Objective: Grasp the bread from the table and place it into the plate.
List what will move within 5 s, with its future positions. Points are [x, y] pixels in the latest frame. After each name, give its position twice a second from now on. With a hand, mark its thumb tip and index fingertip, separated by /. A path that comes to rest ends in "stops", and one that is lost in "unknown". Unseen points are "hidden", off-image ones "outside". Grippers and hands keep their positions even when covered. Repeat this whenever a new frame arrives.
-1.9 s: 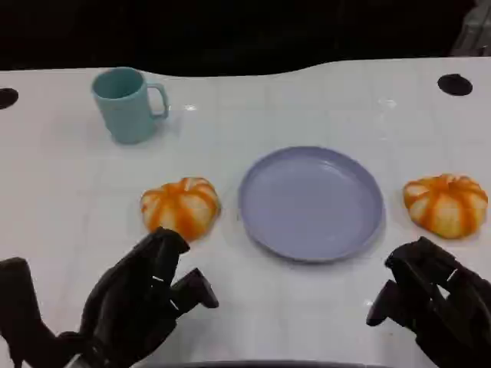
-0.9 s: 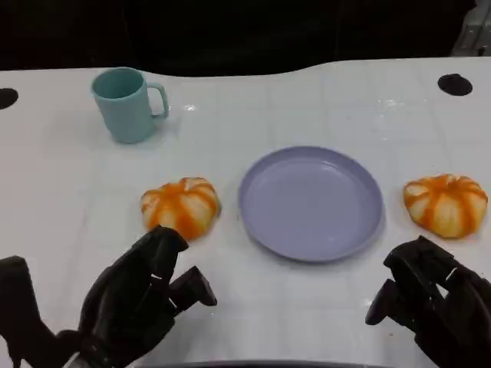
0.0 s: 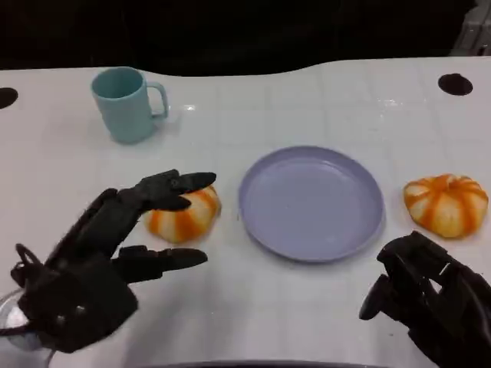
orange-striped bread roll: [180, 209] [180, 209] [180, 209] [180, 209] [180, 209] [182, 199] [185, 187] [187, 174] [204, 138] [259, 143] [297, 162]
left black robot hand: [205, 258]/[214, 177] [190, 253]/[213, 159] [192, 246]/[209, 165] [192, 237]/[209, 171] [191, 233]/[205, 171] [191, 225]/[204, 169] [192, 216]/[205, 167] [193, 207]/[205, 165] [208, 175]/[217, 130] [258, 174]/[274, 131] [292, 191]/[313, 151]
right black robot hand: [364, 317]/[380, 258] [364, 316]/[380, 256] [363, 316]/[379, 256] [364, 319]/[380, 259] [366, 323]/[381, 262] [368, 325]/[384, 263] [370, 326]/[386, 265] [372, 327]/[389, 266] [372, 327]/[390, 267] [370, 329]/[387, 268] [369, 332]/[385, 270]

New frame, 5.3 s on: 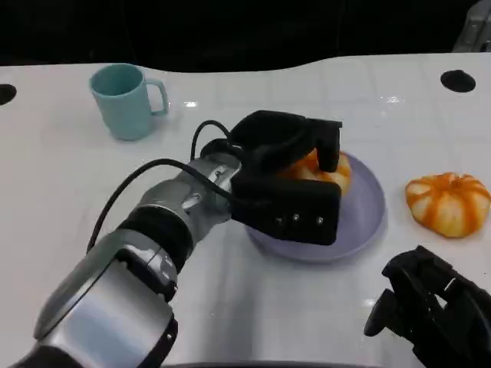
orange-striped bread roll: [311, 178] [309, 187] [305, 198] [302, 209] stops
left black robot hand: [305, 207]/[328, 169] [306, 214]/[326, 175] [308, 206]/[333, 158] [311, 199]/[339, 140] [286, 214]/[296, 158] [261, 229]/[254, 175] [237, 253]/[216, 200] [219, 300]/[189, 244] [215, 311]/[186, 254] [217, 316]/[191, 260] [217, 322]/[191, 266]

